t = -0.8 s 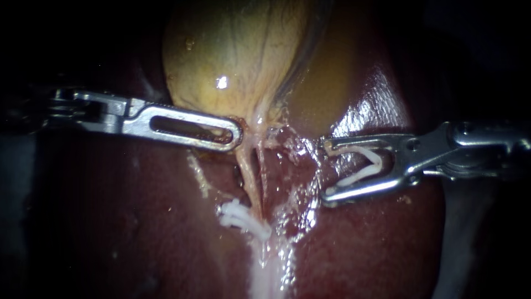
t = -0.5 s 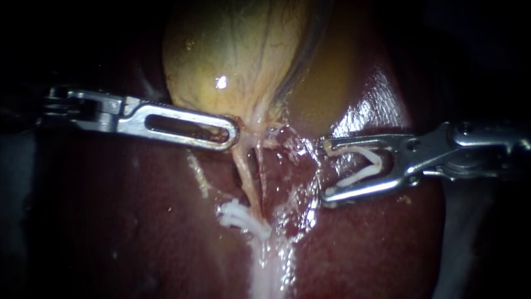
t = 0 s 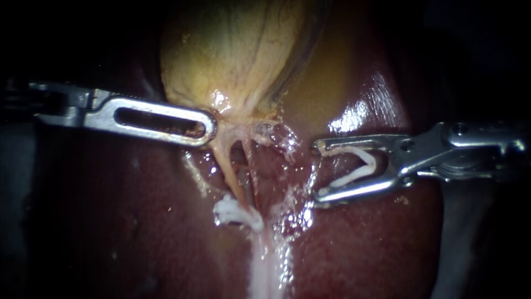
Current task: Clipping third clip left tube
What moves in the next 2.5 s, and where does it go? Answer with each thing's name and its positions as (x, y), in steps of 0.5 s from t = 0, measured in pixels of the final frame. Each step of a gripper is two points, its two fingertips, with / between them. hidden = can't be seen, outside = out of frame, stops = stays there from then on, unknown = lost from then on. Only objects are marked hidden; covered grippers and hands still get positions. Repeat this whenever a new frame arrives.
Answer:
white surgical clip: (348, 167) (299, 170) (257, 173) (229, 176) (212, 178) (209, 179)
right gripper: (315, 145)/(316, 199) (269, 146)/(265, 199) (235, 150)/(223, 201) (211, 156)/(195, 205) (184, 165)/(179, 199) (178, 174)/(177, 189)

